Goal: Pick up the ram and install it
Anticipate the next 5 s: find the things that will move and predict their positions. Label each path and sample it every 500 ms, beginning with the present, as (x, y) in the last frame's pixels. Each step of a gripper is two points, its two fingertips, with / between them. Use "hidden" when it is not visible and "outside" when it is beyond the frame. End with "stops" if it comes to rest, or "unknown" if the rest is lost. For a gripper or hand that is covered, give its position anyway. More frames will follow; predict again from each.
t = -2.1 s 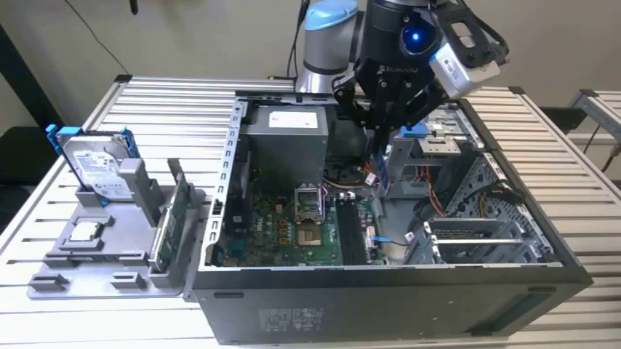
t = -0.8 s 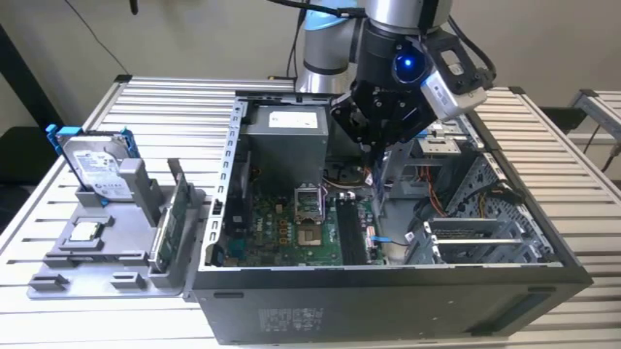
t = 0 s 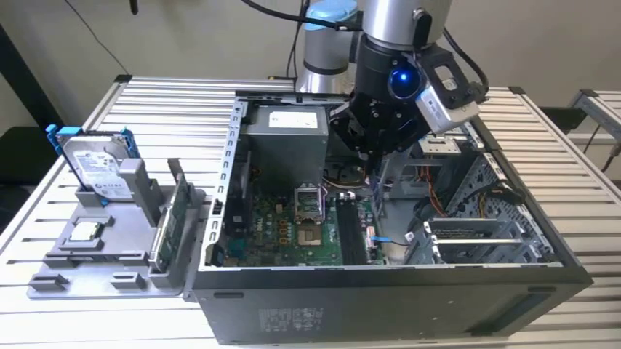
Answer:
blue RAM stick: (375, 195) (373, 198) (372, 202) (371, 205) (370, 209) (369, 211) (368, 213) (367, 214) stops
gripper: (372, 171)/(369, 171) (371, 176)/(368, 176) (369, 179)/(366, 179) (368, 182)/(365, 182) (367, 185)/(364, 185) (366, 189)/(363, 189) (365, 192)/(362, 192) (365, 195)/(362, 195) stops

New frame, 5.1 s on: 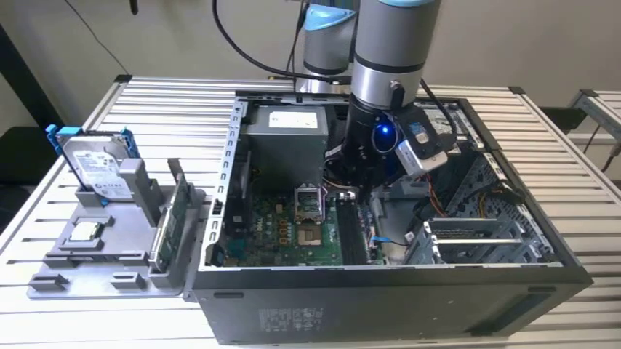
blue RAM stick: (365, 217) (365, 219) (364, 222) (364, 224) (364, 226) stops
gripper: (364, 200)/(361, 200) (362, 202)/(360, 202) (362, 206)/(359, 206) (364, 209)/(362, 209) (364, 212)/(362, 212) (364, 214)/(362, 215) (364, 217)/(361, 217) stops

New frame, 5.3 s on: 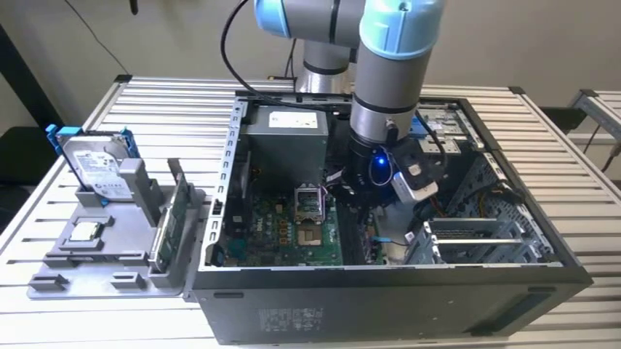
gripper: (362, 219)/(360, 219) (362, 220)/(360, 220) (362, 221)/(359, 221) (362, 221)/(359, 221) (362, 221)/(359, 221) (361, 223)/(359, 224) (361, 223)/(359, 224) (362, 223)/(357, 224) (365, 218)/(358, 218) (367, 209)/(360, 210) (368, 207)/(361, 207)

